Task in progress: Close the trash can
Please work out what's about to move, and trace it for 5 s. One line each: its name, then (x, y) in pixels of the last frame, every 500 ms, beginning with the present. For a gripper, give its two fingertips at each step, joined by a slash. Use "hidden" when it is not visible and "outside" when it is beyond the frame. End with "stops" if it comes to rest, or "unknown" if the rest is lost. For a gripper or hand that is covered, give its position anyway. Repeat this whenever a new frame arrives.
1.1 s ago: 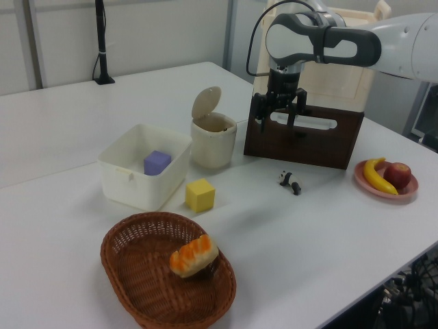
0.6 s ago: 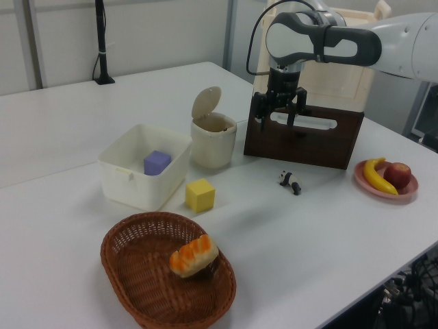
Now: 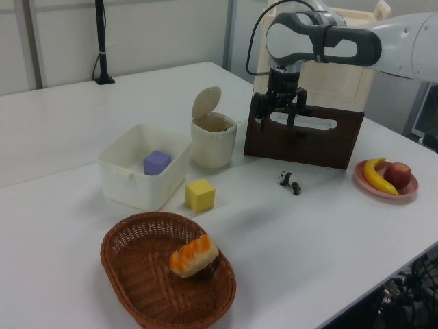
cream trash can lid: (206, 103) (206, 103) (206, 103) (206, 103) (206, 103) (206, 103) (206, 103) (206, 103) (206, 103) (208, 105) (212, 112)
gripper: (289, 126)/(262, 130) (289, 126)/(262, 130) (289, 126)/(262, 130) (289, 128)/(262, 132) (282, 132)/(261, 137) (253, 118)/(253, 118) (230, 88)/(230, 88) (215, 73)/(214, 73) (209, 81)/(209, 81) (210, 90)/(210, 90) (216, 107)/(216, 107)

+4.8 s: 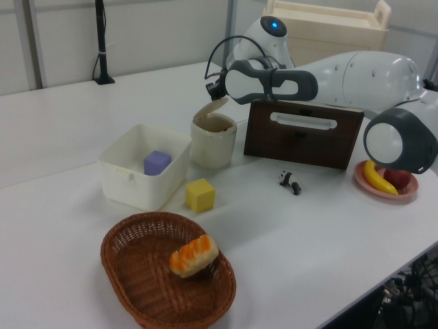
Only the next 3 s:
cream trash can lid: (211, 108) (213, 119) (214, 123) stops
gripper: (214, 100)/(214, 100) (220, 116)/(220, 116) (224, 122)/(224, 122) (226, 123)/(226, 123) (257, 119)/(254, 119) (287, 125)/(266, 130) (293, 121)/(269, 127)

